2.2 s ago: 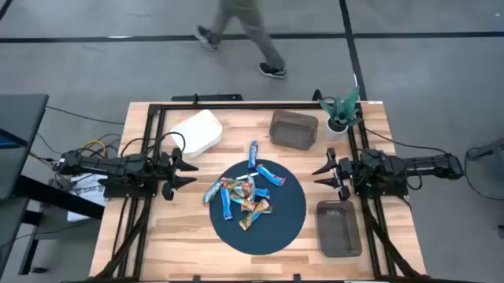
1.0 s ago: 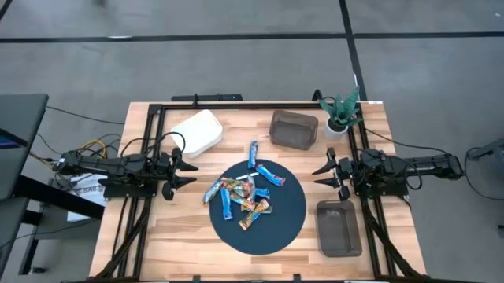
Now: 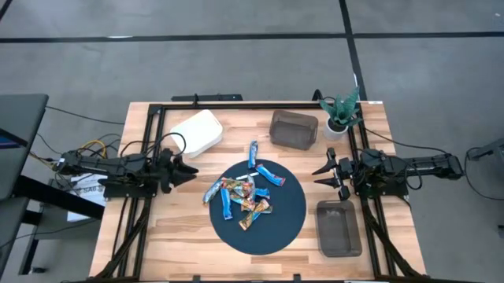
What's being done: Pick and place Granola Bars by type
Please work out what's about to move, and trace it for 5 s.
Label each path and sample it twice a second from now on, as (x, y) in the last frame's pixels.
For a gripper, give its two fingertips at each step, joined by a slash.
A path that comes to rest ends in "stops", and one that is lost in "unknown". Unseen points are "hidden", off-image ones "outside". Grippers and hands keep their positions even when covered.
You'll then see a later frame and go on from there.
blue and silver granola bar: (212, 191) (212, 191) (212, 191) (212, 191) (212, 191) (212, 191) (213, 190) (206, 168) (192, 129) (188, 119) hidden
robot's left gripper: (199, 172)/(197, 177) (195, 150)/(194, 151) (198, 153)/(199, 155) (210, 154)/(215, 156) (203, 174)/(209, 178) (204, 189)/(209, 195) (209, 191)/(214, 197) (210, 182)/(210, 182) (192, 135)/(192, 135) (191, 132)/(195, 133) (222, 150)/(224, 154)
robot's right gripper: (314, 181)/(312, 175) (311, 170)/(311, 164) (317, 156)/(316, 153) (328, 134)/(325, 134) (302, 150)/(303, 148) (296, 160)/(298, 156) (298, 161)/(300, 157) (298, 156)/(301, 152) (296, 150)/(299, 147) (296, 149)/(299, 146) (297, 153)/(299, 149)

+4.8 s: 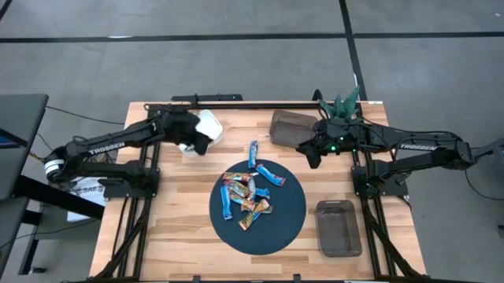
brown granola bar: (237, 187) (237, 187) (237, 187) (237, 187) hidden hidden hidden hidden (225, 149) (205, 138) (197, 135)
brown and silver granola bar: (242, 200) (242, 200) (242, 200) (242, 200) (242, 200) (243, 200) (243, 200) (241, 190) (239, 182) stops
brown and silver granola bar: (250, 189) (250, 189) (250, 189) (251, 189) (251, 189) (254, 189) (256, 189) (259, 187) (265, 185) stops
robot's left gripper: (211, 138)/(214, 141) (229, 172)/(230, 176) (236, 189)/(235, 195) (237, 199)/(235, 208) (241, 195)/(239, 204) (241, 199)/(239, 207) (241, 199)/(240, 204) (234, 194)/(234, 196) (223, 157)/(224, 158) (202, 129)/(203, 130) (193, 124)/(197, 127)
robot's right gripper: (296, 150)/(298, 146) (297, 166)/(298, 161) (299, 174)/(300, 169) (301, 177)/(301, 171) (301, 176)/(301, 171) (301, 177)/(302, 171) (302, 177)/(302, 171) (302, 177)/(302, 171) (301, 176)/(301, 170) (293, 161)/(294, 155) (293, 158)/(294, 152)

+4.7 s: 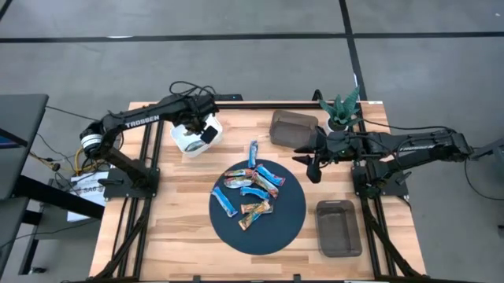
robot's left gripper: (197, 126)/(198, 127) (195, 125)/(201, 130) (235, 164)/(237, 170) (244, 206)/(245, 211) (251, 213)/(254, 218) (254, 213)/(257, 218) (256, 213)/(258, 217) (256, 218)/(256, 218) (254, 210)/(254, 210) (252, 213)/(252, 213) (251, 219)/(251, 219)
robot's right gripper: (293, 158)/(294, 152) (293, 159)/(294, 153) (294, 171)/(294, 165) (302, 186)/(300, 180) (307, 191)/(306, 185) stops

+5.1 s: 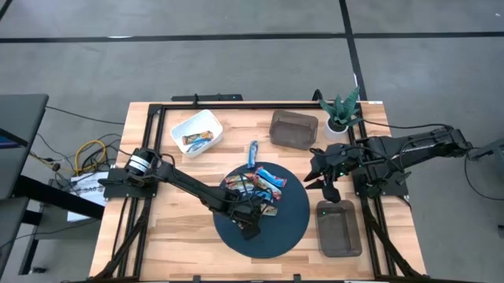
brown granola bar: (254, 214) (254, 214) (254, 214) (255, 215) (256, 215) (256, 211) hidden hidden (195, 132) (200, 132) (205, 132)
robot's left gripper: (251, 219)/(251, 219) (253, 220)/(254, 223) (252, 217)/(256, 224) (250, 216)/(254, 223) (248, 220)/(249, 221) (249, 215)/(249, 216) (237, 178)/(238, 179) (200, 148)/(200, 149) (195, 125)/(199, 126) (211, 130)/(216, 133) (234, 178)/(235, 183)
robot's right gripper: (306, 188)/(304, 182) (305, 188)/(304, 182) (305, 188)/(304, 182) (305, 187)/(303, 181) (305, 187)/(303, 181) (305, 187)/(303, 181) (300, 184)/(299, 177) (290, 169)/(290, 163) (288, 157)/(289, 151) (288, 157)/(289, 151) (291, 165)/(292, 159)

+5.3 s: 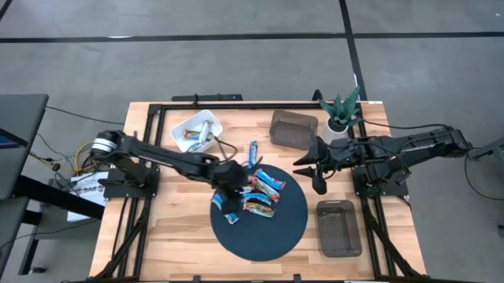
brown granola bar: (258, 210) (259, 210) (260, 209) (261, 209) (257, 193) (253, 176) (234, 147) (208, 131) (196, 136) (194, 140) (194, 140)
robot's left gripper: (244, 192)/(244, 197) (253, 198)/(253, 204) (254, 203)/(252, 212) (253, 204)/(252, 212) (253, 204)/(253, 208) (252, 185)/(252, 189) (223, 147)/(225, 150) (195, 129)/(197, 132) (189, 130)/(193, 135) (201, 125)/(207, 131) (221, 118)/(224, 123)
robot's right gripper: (293, 172)/(293, 165) (295, 174)/(296, 168) (297, 174)/(297, 168) (298, 176)/(298, 170) (299, 180)/(298, 174) (297, 178)/(296, 172) (291, 159)/(292, 153) (291, 151)/(292, 145) (291, 149)/(293, 143) (292, 153)/(294, 148) (285, 166)/(287, 161)

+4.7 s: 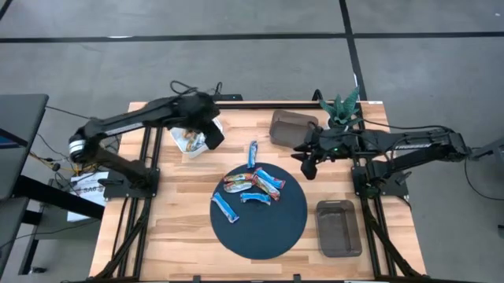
blue granola bar: (270, 178) (270, 178) (270, 178) (271, 176) (272, 174) hidden hidden (295, 134) stops
robot's left gripper: (215, 124)/(219, 130) (220, 126)/(223, 132) (206, 133)/(208, 137) (201, 132)/(203, 137) (201, 132)/(203, 137) (201, 132)/(202, 137) (201, 132)/(202, 137) (201, 130)/(202, 135) (200, 135)/(202, 141) (208, 150)/(209, 157) (208, 155)/(208, 162)
robot's right gripper: (291, 156)/(293, 151) (280, 172)/(282, 167) (269, 185)/(274, 177) (269, 181)/(274, 174) (271, 178)/(273, 174) (262, 165)/(262, 164) (285, 128)/(286, 127) (292, 125)/(296, 122) (273, 144)/(276, 137) (273, 179)/(274, 171) (268, 188)/(271, 182)

